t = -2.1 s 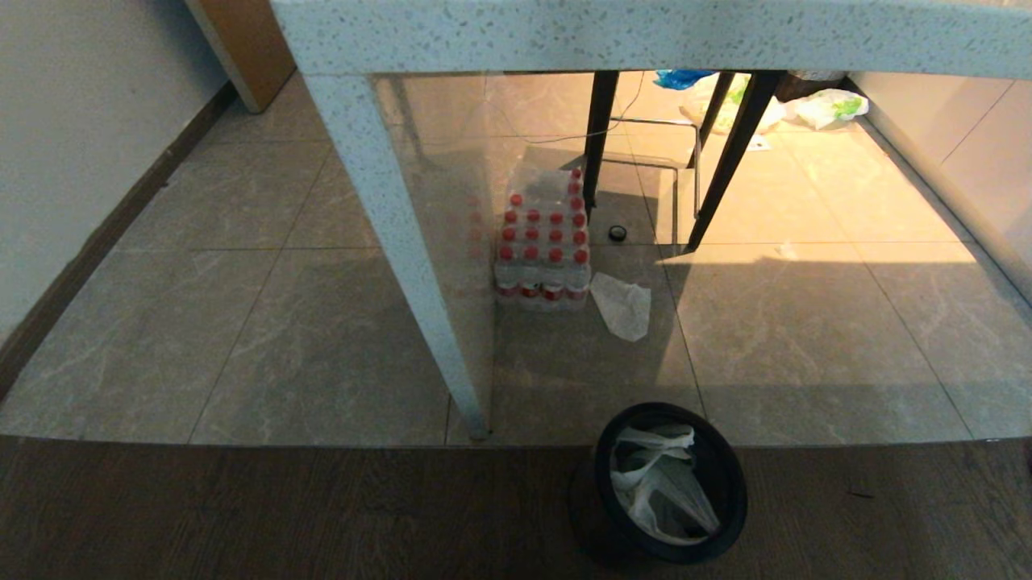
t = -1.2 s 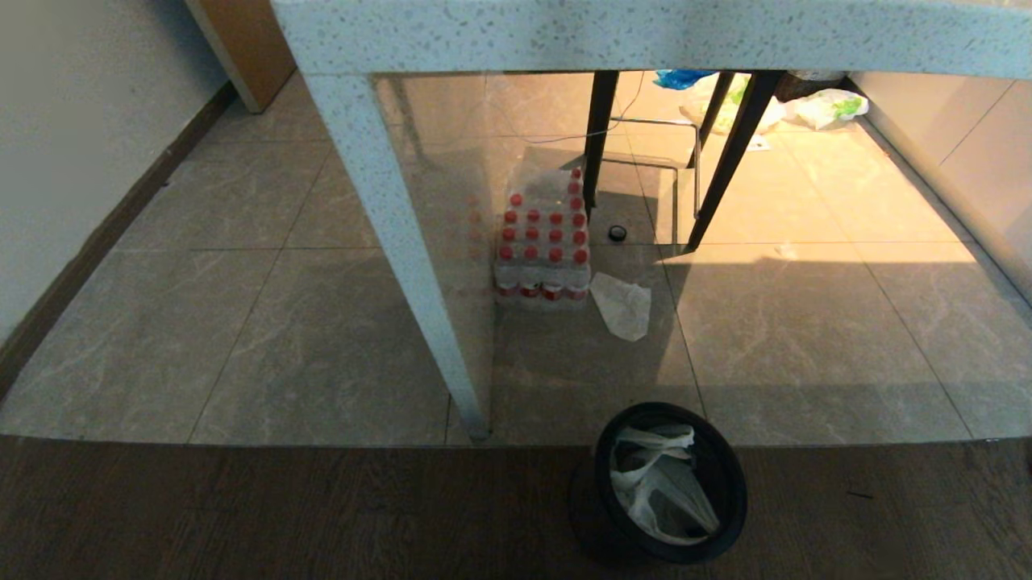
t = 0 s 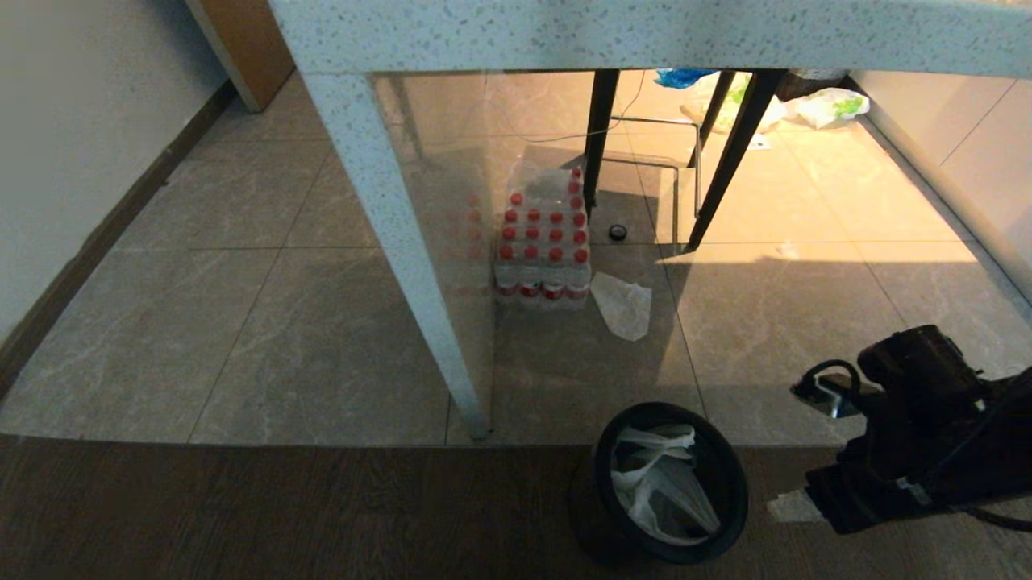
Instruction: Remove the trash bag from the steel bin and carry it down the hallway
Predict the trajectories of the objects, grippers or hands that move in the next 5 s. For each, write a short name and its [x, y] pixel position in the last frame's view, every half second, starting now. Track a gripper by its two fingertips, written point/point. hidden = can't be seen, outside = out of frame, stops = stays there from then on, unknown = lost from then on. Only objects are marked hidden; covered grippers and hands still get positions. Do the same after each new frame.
black cylindrical bin insert: [663, 482] [663, 482] [663, 482] [662, 481] [665, 479] [679, 475] [706, 466] [774, 466] [855, 459] [929, 442] [931, 427]
robot's right gripper: [765, 508]/[813, 489] [703, 474]/[759, 453] [698, 475]/[759, 455] [702, 477]/[736, 465] [709, 458]/[723, 454] [729, 443]/[744, 438] [762, 420]/[778, 415] [844, 413]/[863, 406] [959, 398]/[982, 392] outside outside

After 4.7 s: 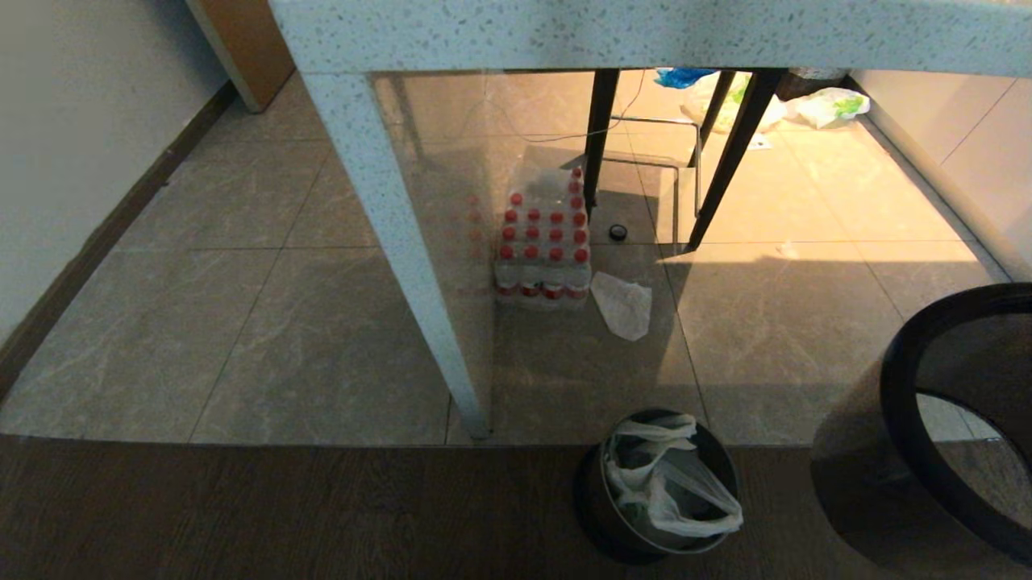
black cylindrical bin insert: [951, 443] [921, 419] [880, 401] [842, 399] [825, 416] [819, 418] stops
robot's right gripper: outside outside [960, 390]/[979, 398] [907, 402]/[923, 409] [889, 415]/[905, 422] [880, 406]/[926, 424] [885, 394]/[920, 404] [826, 458]/[828, 457] [801, 521]/[803, 520] [759, 530]/[764, 517] [716, 546]/[723, 485]

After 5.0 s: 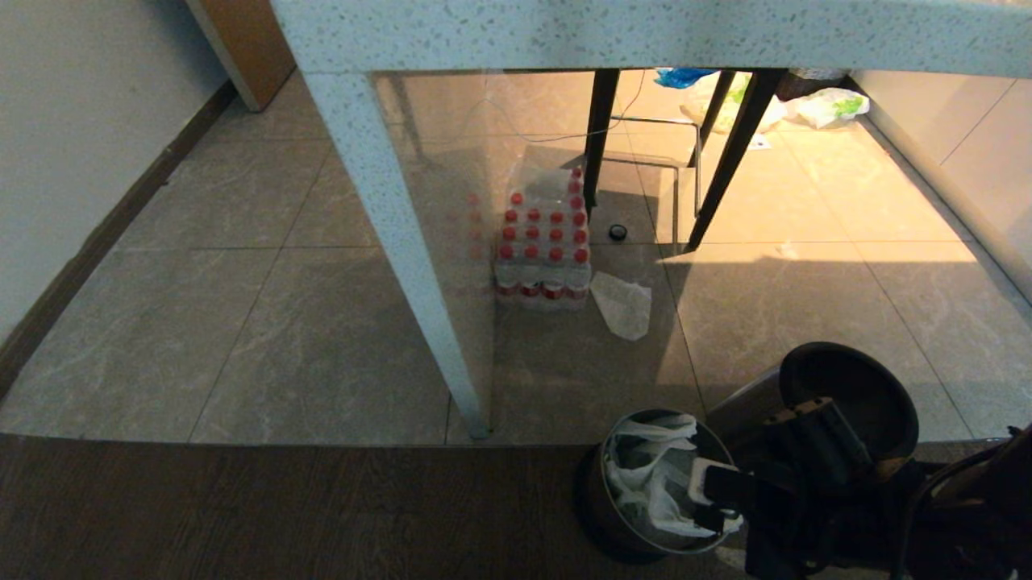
robot's right gripper: [716, 546]/[723, 485] [696, 558]/[701, 481] [689, 563]/[692, 481] [670, 542]/[677, 463] [654, 512]/[665, 436] [627, 514]/[644, 440] [621, 516]/[636, 442] [637, 508]/[651, 437] [629, 504]/[643, 435] [630, 494]/[638, 452] [634, 469]/[634, 468]

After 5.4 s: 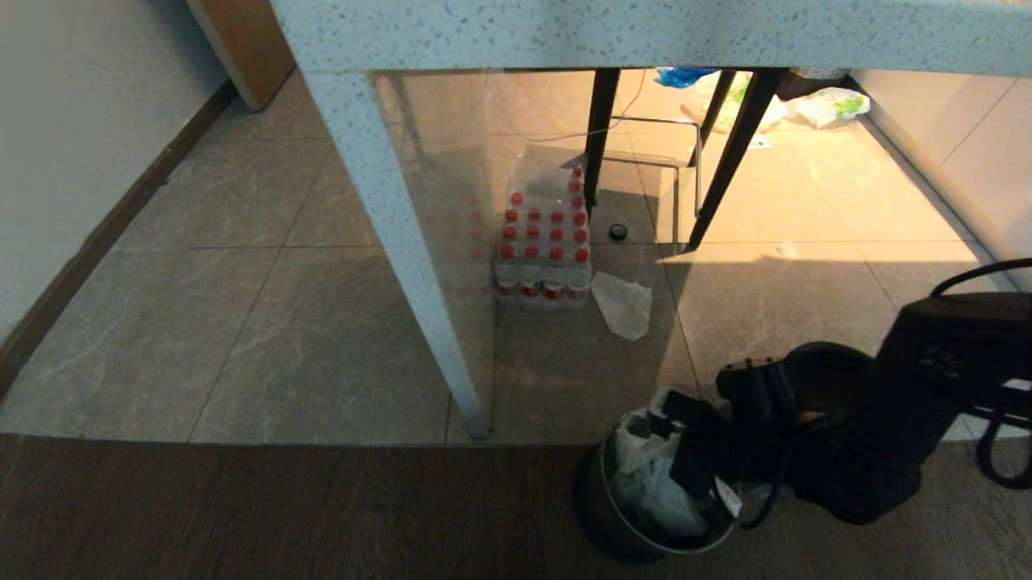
white plastic bag with green print: [671, 466] [683, 447] [719, 420] [765, 407] [869, 457] [899, 543] [913, 554] [926, 545] [919, 528] [926, 542] [926, 542]
robot's right gripper: [647, 441]/[648, 440] [688, 402]/[689, 400] [749, 370]/[750, 368] [804, 356]/[805, 354] [925, 407]/[928, 406] outside outside outside stops

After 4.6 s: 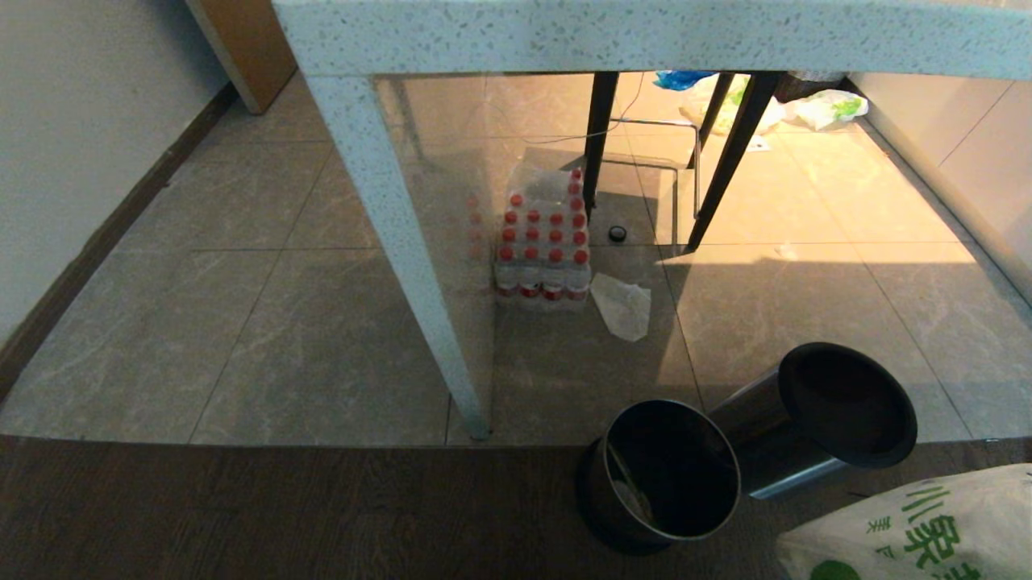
black cylindrical bin insert: [811, 420] [809, 426] [803, 440] [794, 461] [788, 481] [787, 490] [787, 490] [819, 487] [862, 484] [905, 481] [948, 478]

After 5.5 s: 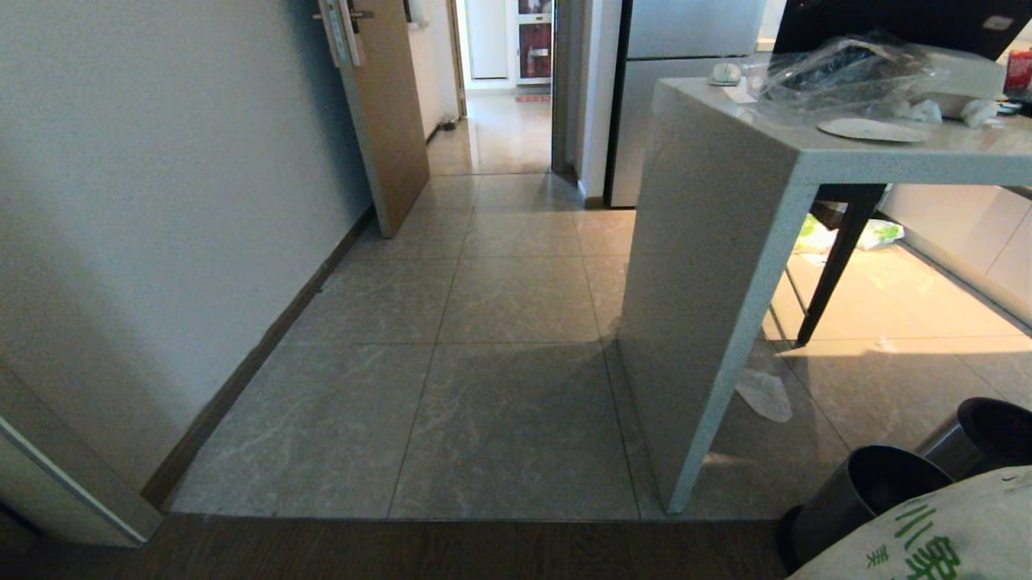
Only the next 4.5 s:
black cylindrical bin insert: [984, 475] [1011, 469] [1011, 467] [1011, 467] [1011, 467] [1011, 467] hidden hidden [1029, 459] hidden

